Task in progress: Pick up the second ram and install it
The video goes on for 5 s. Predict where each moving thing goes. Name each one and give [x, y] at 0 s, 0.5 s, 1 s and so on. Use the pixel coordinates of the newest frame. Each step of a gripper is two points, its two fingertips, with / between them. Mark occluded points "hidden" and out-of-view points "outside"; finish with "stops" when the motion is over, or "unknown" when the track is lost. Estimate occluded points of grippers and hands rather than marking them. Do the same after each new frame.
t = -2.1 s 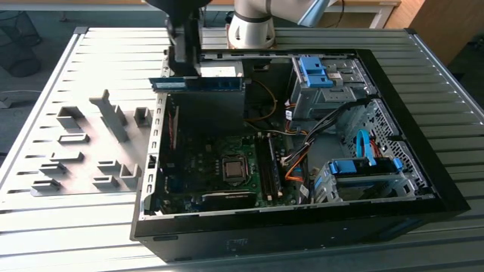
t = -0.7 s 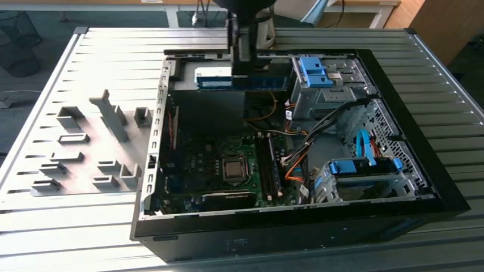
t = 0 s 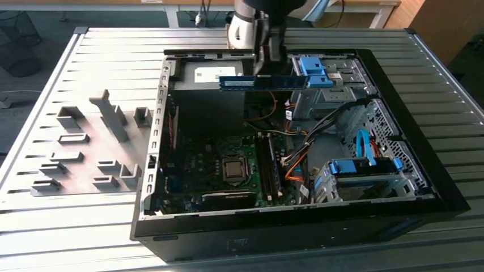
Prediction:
blue RAM stick: [263, 82] [278, 82] [284, 82] [285, 82] [286, 82] stops
gripper: [255, 90]/[255, 92] [270, 89]/[271, 91] [279, 89]/[279, 90] [279, 89]/[280, 90] stops

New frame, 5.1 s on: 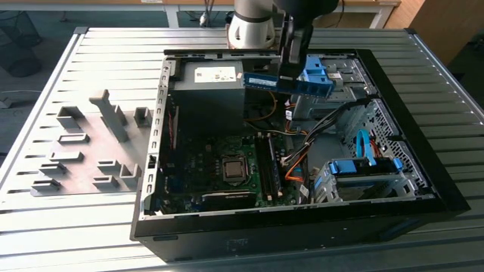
blue RAM stick: [288, 85] [288, 87] [288, 88] [288, 90] [287, 91] [287, 93] [287, 94] [287, 95] [287, 96] stops

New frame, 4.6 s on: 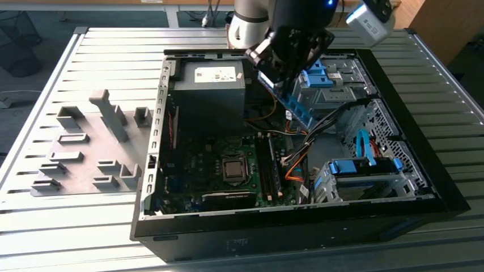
blue RAM stick: [286, 98] [285, 100] [285, 101] [284, 102] [283, 104] [282, 105] [281, 109] [280, 112] [279, 115] [278, 117] [278, 120]
gripper: [282, 99]/[280, 100] [282, 100]/[280, 101] [282, 101]/[279, 102] [281, 102]/[279, 103] [281, 103]/[279, 103] [281, 104]/[279, 104] [279, 105]/[277, 105] [278, 108]/[276, 109] stops

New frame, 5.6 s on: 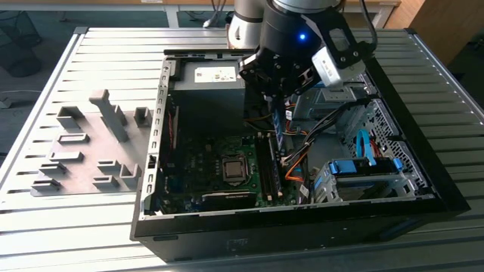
blue RAM stick: [277, 122] [276, 126] [275, 130] [275, 134] [274, 137] [274, 139] [273, 142] [273, 145] [272, 148] stops
gripper: [276, 114]/[274, 114] [275, 117]/[273, 118] [274, 122]/[272, 122] [273, 126]/[271, 126] [273, 126]/[271, 126] [273, 129]/[271, 129] [273, 132]/[271, 132] [272, 135]/[270, 135] [271, 138]/[269, 138] [271, 141]/[269, 141] [271, 144]/[269, 144]

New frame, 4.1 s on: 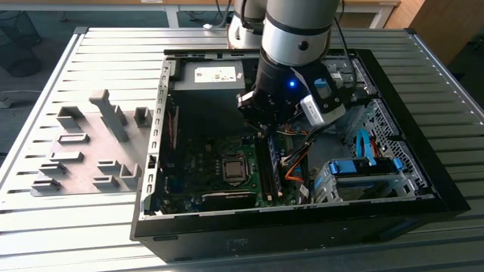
blue RAM stick: [272, 148] [272, 150] [272, 151] [272, 153] [271, 155] [271, 157] [271, 160] [271, 160] stops
gripper: [271, 138]/[269, 139] [271, 141]/[269, 141] [271, 144]/[269, 144] [271, 144]/[269, 144] [271, 147]/[269, 147] [270, 150]/[268, 150] [270, 152]/[268, 153] [269, 154]/[268, 155] [269, 155]/[268, 155] [269, 156]/[267, 156] [268, 158]/[266, 158]

